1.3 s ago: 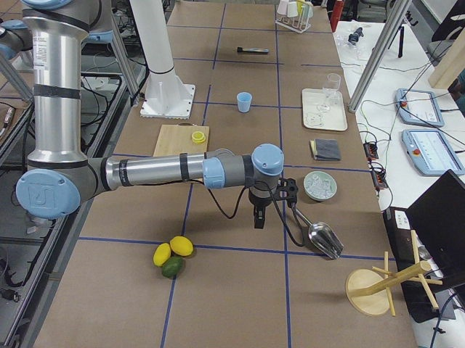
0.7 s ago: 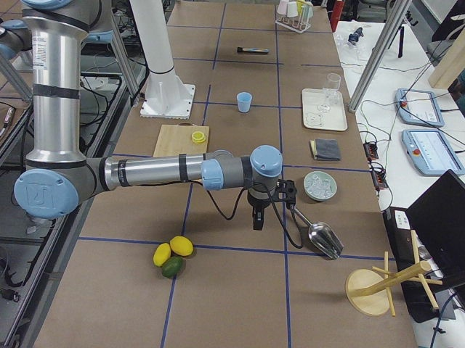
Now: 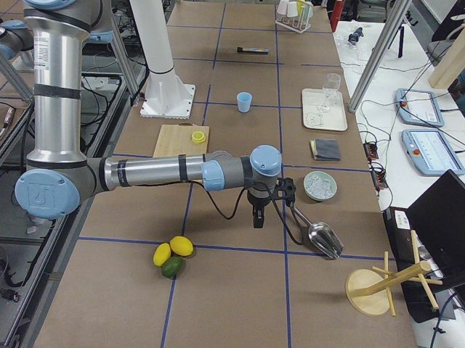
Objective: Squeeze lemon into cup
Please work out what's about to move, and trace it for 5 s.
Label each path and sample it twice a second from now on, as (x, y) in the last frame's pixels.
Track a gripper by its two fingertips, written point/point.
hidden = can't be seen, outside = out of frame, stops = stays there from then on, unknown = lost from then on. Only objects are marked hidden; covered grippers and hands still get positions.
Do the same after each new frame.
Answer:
robot's left gripper: outside/(260, 2) (262, 12)/(260, 16) stops
robot's right gripper: (256, 201)/(256, 224) (254, 195)/(257, 217) (246, 164)/(248, 184) (228, 133)/(227, 150) (205, 131)/(204, 145) (199, 130)/(198, 143) stops

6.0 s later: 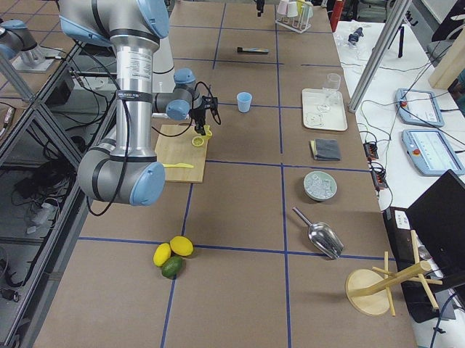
yellow lemon slice: (206, 132) (208, 130) (214, 124) (227, 109) (240, 94) (246, 91) (248, 92) (245, 96) (244, 99) hidden hidden
robot's left gripper: (261, 14)/(258, 17) (261, 14)/(258, 17) (260, 14)/(257, 17) (259, 14)/(256, 17) (258, 14)/(256, 17) (258, 14)/(256, 17) (258, 14)/(256, 17) (258, 13)/(256, 17) (258, 13)/(256, 17) (258, 17)/(256, 21) (258, 32)/(257, 38)
robot's right gripper: (205, 130)/(204, 135) (206, 129)/(205, 133) (210, 123)/(209, 127) (220, 104)/(219, 108) (237, 93)/(237, 97) (247, 89)/(246, 93) (247, 91)/(246, 95) (245, 90)/(243, 97) (245, 89)/(243, 98) (244, 89)/(241, 101) (243, 106)/(241, 120)

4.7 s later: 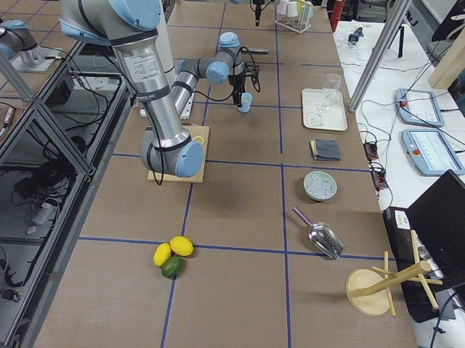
metal muddler with black tip: (253, 51) (253, 51) (253, 51) (253, 51) (253, 51) (253, 50) (255, 48) (256, 45) (260, 48) (265, 53) (266, 50)
robot's left gripper: (257, 23)/(256, 27) (258, 38)/(258, 44) (258, 45)/(258, 51) (259, 48)/(258, 54) (258, 49)/(258, 54) (258, 51)/(258, 54) (259, 51)/(258, 53) (262, 46)/(261, 47) (267, 47)/(265, 50) (273, 50)/(271, 53) (275, 41)/(273, 43)
robot's right gripper: (243, 94)/(240, 107) (244, 114)/(242, 128) (244, 119)/(243, 133) (244, 119)/(243, 133) (244, 120)/(243, 134) (244, 120)/(243, 134) (244, 119)/(243, 133) (245, 119)/(244, 133) (246, 121)/(244, 135) (246, 124)/(245, 138) (247, 128)/(246, 143)

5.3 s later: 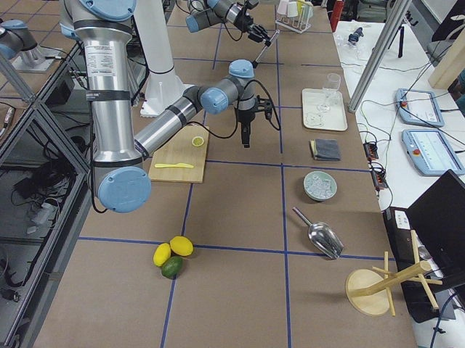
metal muddler with black tip: (266, 49) (262, 59) (259, 70) (257, 77) (255, 84) (254, 83) (254, 79) (258, 71) (267, 61) (270, 55) (272, 49)
robot's left gripper: (272, 44)/(270, 46) (266, 58)/(264, 60) (264, 68)/(262, 71) (262, 75)/(260, 78) (260, 82)/(258, 85) (259, 85)/(257, 88) (259, 82)/(256, 85) (263, 63)/(261, 66) (274, 59)/(272, 62) (283, 54)/(282, 57) (284, 46)/(283, 49)

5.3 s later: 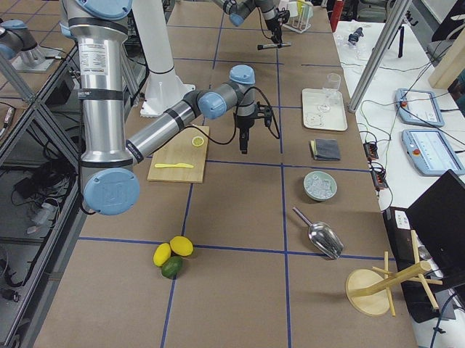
metal muddler with black tip: (274, 46) (264, 45) (261, 45) (261, 48) (261, 49) stops
robot's left gripper: (280, 46)/(279, 48) (268, 46)/(267, 48) (265, 46)/(265, 48) (267, 48)/(267, 51) (266, 51)/(265, 54) (265, 51)/(265, 54) (265, 51)/(265, 54) (266, 45)/(265, 53) (274, 26)/(271, 33) outside/(271, 6) outside
robot's right gripper: (246, 138)/(245, 153) (246, 138)/(244, 153) (245, 137)/(244, 153) (245, 137)/(244, 152) (245, 137)/(244, 153) (245, 138)/(244, 153) (246, 138)/(244, 154) (247, 139)/(246, 155) (258, 157)/(259, 174) (267, 189)/(269, 211) (264, 216)/(266, 241)

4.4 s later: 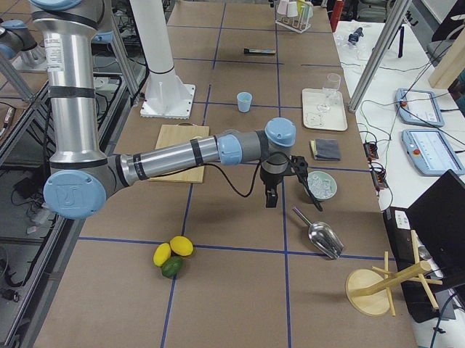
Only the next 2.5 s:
robot's left gripper: (275, 2)/(272, 9) outside outside stops
robot's right gripper: (266, 183)/(268, 204) (264, 215)/(267, 239) stops

